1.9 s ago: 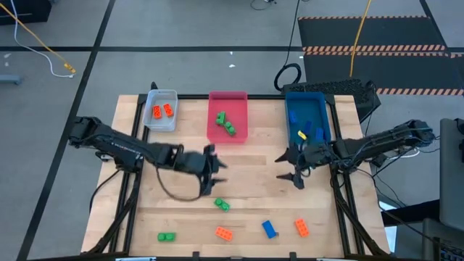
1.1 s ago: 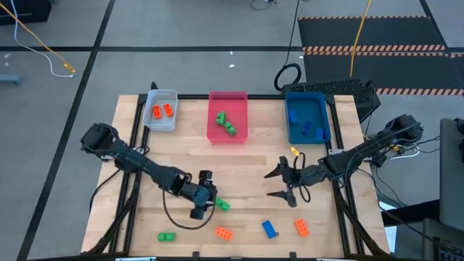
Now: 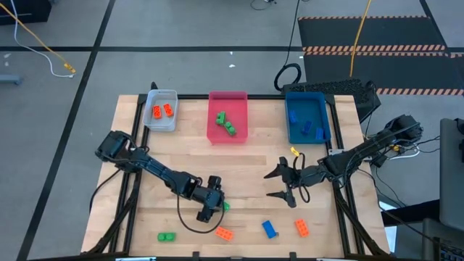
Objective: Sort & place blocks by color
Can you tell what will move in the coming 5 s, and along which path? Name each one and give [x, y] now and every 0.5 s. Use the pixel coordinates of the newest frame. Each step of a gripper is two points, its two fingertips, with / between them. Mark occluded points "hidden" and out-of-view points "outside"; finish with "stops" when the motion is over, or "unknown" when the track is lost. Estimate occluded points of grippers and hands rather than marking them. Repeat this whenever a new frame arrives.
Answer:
green block: [223, 204] [226, 196] [228, 172] [229, 144] [230, 116] [233, 113] [236, 117] stops
robot's left gripper: [223, 196]/[219, 210] [223, 198]/[221, 204] [232, 160]/[233, 166] [226, 118]/[230, 123] [227, 109]/[231, 113] [227, 110]/[233, 117] [234, 126]/[239, 135] [238, 167]/[237, 180] [243, 176]/[242, 190] [243, 152]/[243, 167] [232, 127]/[234, 142]
robot's right gripper: [266, 194]/[264, 178] [266, 194]/[264, 178] [266, 194]/[264, 178] [265, 192]/[264, 176] [266, 194]/[264, 178] [266, 194]/[264, 178] [266, 194]/[264, 178] [270, 194]/[269, 179] [276, 206]/[273, 191] [275, 205]/[273, 188] [274, 220]/[275, 203]

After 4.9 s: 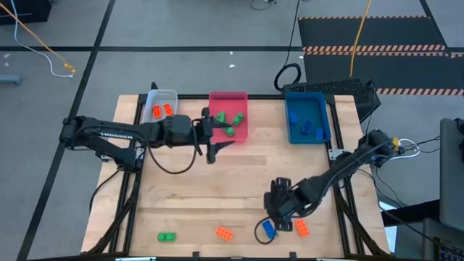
robot's left gripper: [233, 126]/[235, 141] [229, 126]/[231, 141] [223, 132]/[225, 147] [220, 146]/[220, 161] [218, 153]/[217, 168] stops
robot's right gripper: [274, 215]/[274, 198] [268, 223]/[277, 211] [267, 232]/[277, 223] [262, 234]/[271, 227] [269, 222]/[278, 214] [273, 206]/[282, 198] [276, 202]/[287, 197] [274, 197]/[285, 192] [276, 197]/[287, 193] [283, 195]/[288, 192] [291, 162]/[297, 159]

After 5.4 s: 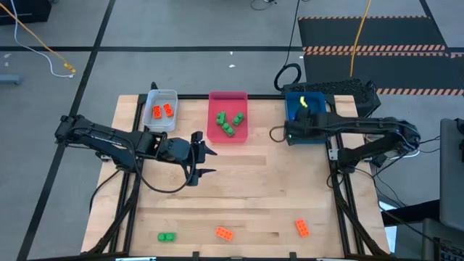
robot's right gripper: [302, 131]/[308, 129] [300, 117]/[306, 115] [299, 109]/[308, 106] [291, 118]/[300, 113] [279, 151]/[286, 144] [291, 198]/[298, 192] [305, 221]/[315, 219] [301, 229]/[311, 225] [303, 231]/[312, 228] [301, 229]/[311, 226] [303, 226]/[312, 222]

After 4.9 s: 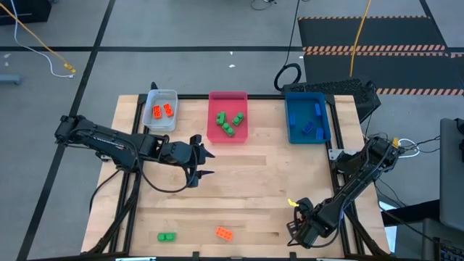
orange block: hidden hidden hidden hidden hidden [269, 181] [239, 163] [235, 167] stops
robot's left gripper: [215, 157]/[214, 172] [215, 157]/[214, 172] [214, 157]/[214, 172] [214, 157]/[214, 172] [214, 157]/[214, 172] [223, 159]/[221, 174] [226, 160]/[223, 176] [228, 154]/[227, 169] [234, 161]/[232, 176] [238, 163]/[236, 178] [238, 164]/[237, 175]
robot's right gripper: [302, 227]/[312, 223] [304, 231]/[312, 228] [305, 231]/[313, 229] [305, 231]/[312, 228] [301, 224]/[306, 221] [266, 179]/[270, 174] [236, 167]/[239, 160] [233, 171]/[234, 164] stops

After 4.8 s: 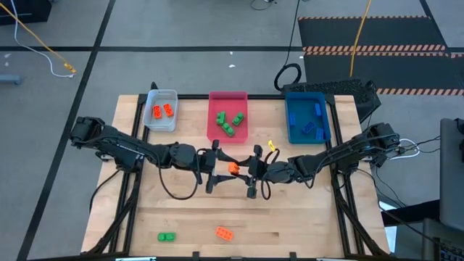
orange block: [233, 168] [233, 168] [223, 157] [194, 127] [175, 108] [170, 106] stops
robot's left gripper: [238, 163]/[236, 178] [237, 166]/[237, 173] [227, 155]/[228, 162] [191, 113]/[195, 118] [171, 99]/[177, 102] [162, 102]/[168, 105] [161, 104]/[172, 109] [185, 113]/[191, 120] [197, 156]/[195, 165] [207, 201]/[204, 211] [209, 208]/[205, 218]
robot's right gripper: [231, 172]/[233, 164] [231, 172]/[233, 164] [233, 174]/[235, 164] [234, 176]/[236, 166] [234, 176]/[236, 166] [237, 179]/[239, 168] [239, 180]/[240, 170] [239, 180]/[241, 169] [243, 172]/[245, 163] [250, 182]/[251, 172] [252, 184]/[253, 173]

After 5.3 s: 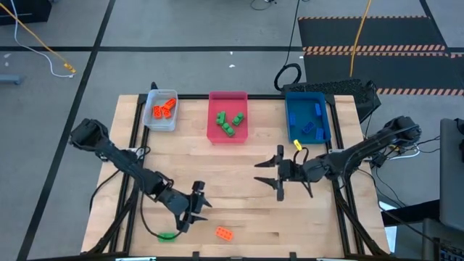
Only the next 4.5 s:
robot's left gripper: [211, 208]/[207, 220] [222, 218]/[215, 236] [222, 225]/[216, 239] [225, 226]/[219, 239] [224, 227]/[218, 240] [226, 222]/[222, 235] [230, 218]/[228, 225] [221, 164]/[223, 172] [182, 109]/[188, 114] [158, 100]/[164, 105]

